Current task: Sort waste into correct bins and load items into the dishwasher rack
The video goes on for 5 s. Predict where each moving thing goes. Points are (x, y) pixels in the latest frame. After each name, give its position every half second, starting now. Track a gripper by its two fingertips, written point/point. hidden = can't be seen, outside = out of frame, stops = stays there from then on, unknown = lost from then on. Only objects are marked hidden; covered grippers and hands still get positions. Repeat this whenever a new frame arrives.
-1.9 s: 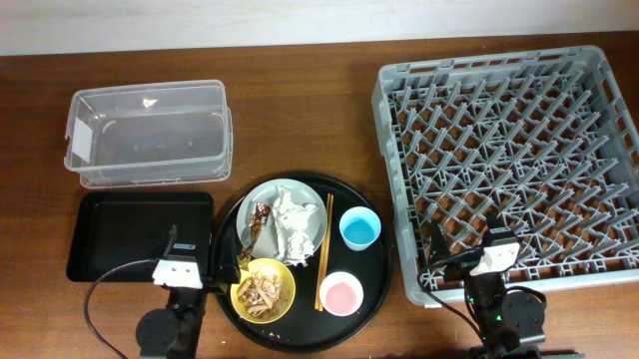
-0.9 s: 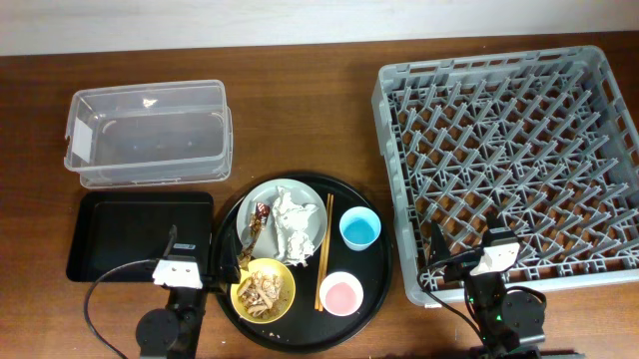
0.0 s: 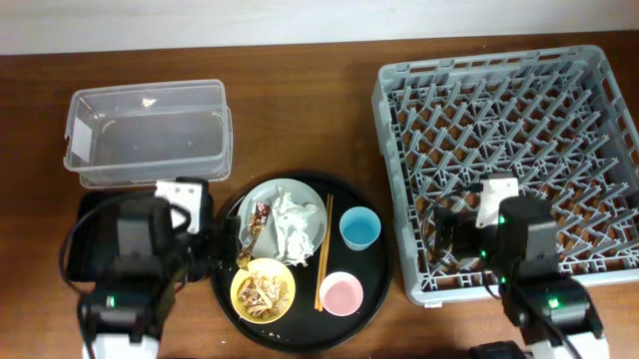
brown and gold wrapper: (254, 235) (254, 235) (252, 229) (186, 125) (189, 128) (190, 131) (187, 131) (183, 131) stops
crumpled white napkin: (294, 226) (294, 226) (294, 226) (294, 226) (294, 228) (292, 227) (288, 223) (278, 212) (232, 161) (202, 134) (200, 140)
robot's left gripper: (185, 217)/(238, 220) (231, 239)/(270, 239) (249, 250)/(249, 250) (177, 126)/(190, 124) (271, 196)/(297, 202) (296, 242)/(296, 242) (177, 101)/(196, 99) (262, 195)/(293, 202) (270, 183)/(270, 183) (169, 128)/(195, 125) (286, 274)/(309, 278)

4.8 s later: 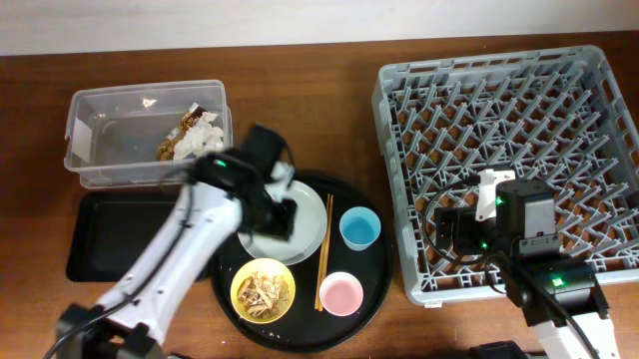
yellow bowl: (263, 290) (256, 291) (250, 277) (209, 232) (170, 205) (151, 203) (142, 197) (187, 192) (274, 196) (303, 211) (302, 209)
food scraps: (262, 294) (256, 295) (249, 281) (204, 240) (167, 222) (165, 235) stops
pink cup: (340, 293) (338, 297) (335, 299) (335, 299) (335, 299) (335, 299) (335, 299) (335, 299) (335, 299) (335, 299) (313, 269)
robot's left gripper: (268, 227)/(293, 231) (288, 290)/(299, 291) (282, 293)/(282, 293) (204, 210)/(204, 210) (180, 193)/(180, 193) (142, 193)/(142, 193) (140, 192)/(140, 192) (166, 194)/(166, 194) (314, 214)/(314, 214) (288, 228)/(306, 236) (316, 291)/(316, 291)

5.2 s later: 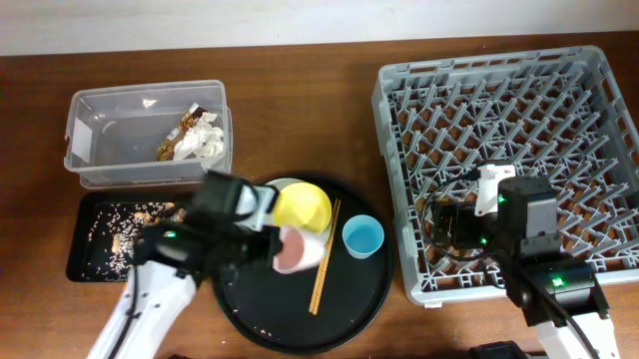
yellow bowl: (302, 209) (302, 209) (302, 209) (302, 209) (302, 209) (304, 218) (306, 227) stops
pink cup: (298, 249) (340, 171) (358, 185) (363, 174) (474, 177) (477, 191) (480, 205) stops
blue cup: (362, 236) (362, 236) (362, 236) (362, 236) (362, 236) (361, 237) (360, 237) (352, 235) (327, 198) (320, 164) (319, 163)
wooden chopstick: (326, 257) (326, 257) (326, 257) (326, 257) (326, 257) (330, 258) (333, 259) (343, 261) stops
wooden chopstick: (323, 254) (323, 254) (323, 254) (323, 254) (323, 254) (326, 256) (329, 257) (339, 259) stops
robot's left gripper: (286, 252)/(286, 252) (333, 172)/(333, 172) (354, 188)/(354, 188) (314, 187)/(324, 179) (194, 204)/(236, 194) (193, 206)/(235, 196) (327, 223)/(359, 234) (337, 233)/(344, 235) (326, 215)/(326, 215) (290, 152)/(290, 152) (293, 162)/(293, 162)
robot's right gripper: (435, 208)/(486, 205) (358, 204)/(370, 182) (360, 203)/(362, 179) (364, 186)/(375, 174) (474, 185)/(501, 188) (472, 197)/(518, 210) (463, 187)/(506, 201) (462, 187)/(505, 201) (463, 185)/(506, 198) (375, 178)/(385, 158) (336, 200)/(330, 161)

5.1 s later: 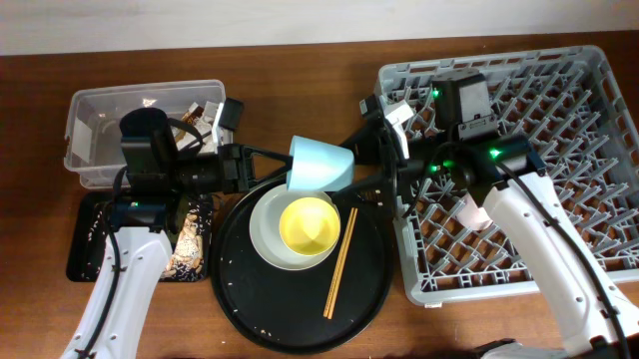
yellow bowl: (309, 225) (309, 225) (309, 225) (309, 225) (309, 225) (309, 225) (309, 225) (311, 229) (388, 118) (511, 43) (472, 93)
blue cup: (319, 165) (318, 170) (401, 151) (485, 132) (481, 148) (473, 159) stops
robot's left gripper: (293, 162)/(293, 162) (293, 167)/(293, 167) (287, 172)/(293, 170) (258, 190)/(274, 188) (253, 192)/(270, 189) (174, 243)/(198, 229) (162, 251)/(187, 234) stops
robot's right gripper: (334, 198)/(329, 160) (325, 192)/(320, 160) (327, 193)/(333, 172) (482, 139)/(511, 141) (465, 140)/(509, 146) (400, 149)/(443, 144) (329, 221)/(350, 216) (336, 227)/(342, 227) (364, 140)/(364, 140) (525, 74)/(525, 74) (486, 109)/(486, 109)

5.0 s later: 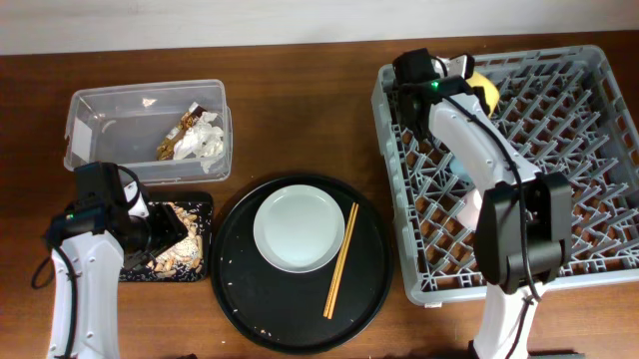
yellow bowl: (472, 93) (462, 105) (456, 112) stops
wooden chopstick: (343, 261) (343, 261) (348, 263) (358, 267) (363, 250) (375, 207) (405, 176) (412, 181) stops
robot's right gripper: (486, 109)/(486, 109) (393, 170)/(433, 167) (338, 268)/(373, 264) (350, 274)/(384, 274) (351, 272)/(359, 272) (367, 218)/(367, 218) (409, 198)/(421, 196) (339, 236)/(367, 230) (328, 284)/(356, 279) stops

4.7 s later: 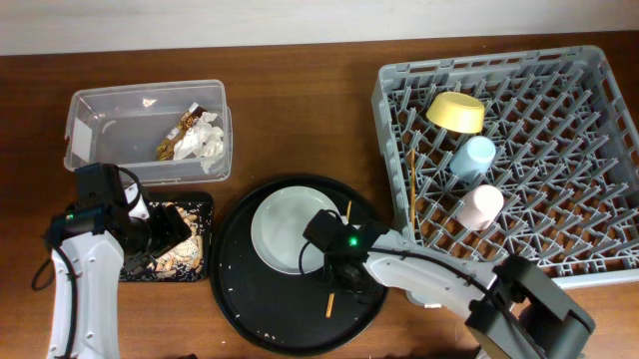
wooden chopstick: (412, 184) (412, 184) hidden (416, 198) stops
wooden chopstick: (338, 259) (344, 261) (380, 192) (412, 197) (417, 202) stops
pale grey plate: (296, 230) (295, 228) (295, 227) (295, 227) (295, 228) (296, 228) (359, 173) (428, 126) (423, 167) stops
robot's left gripper: (160, 253)/(190, 231) (160, 253)/(190, 231) (160, 253)/(190, 232) (160, 253)/(190, 232) (160, 253)/(190, 232) (160, 253)/(190, 232) (160, 253)/(190, 232) (160, 253)/(190, 232) (164, 242)/(194, 221) (186, 243)/(236, 237) (167, 245)/(224, 246)
robot's right gripper: (334, 284)/(359, 284) (338, 284)/(351, 283) (366, 232)/(366, 232) (413, 202)/(434, 199) (330, 206)/(356, 198) (337, 223)/(338, 223) (417, 133)/(417, 133) (459, 120)/(459, 120) (436, 132)/(489, 136) (446, 173)/(497, 175) (462, 210)/(519, 207)

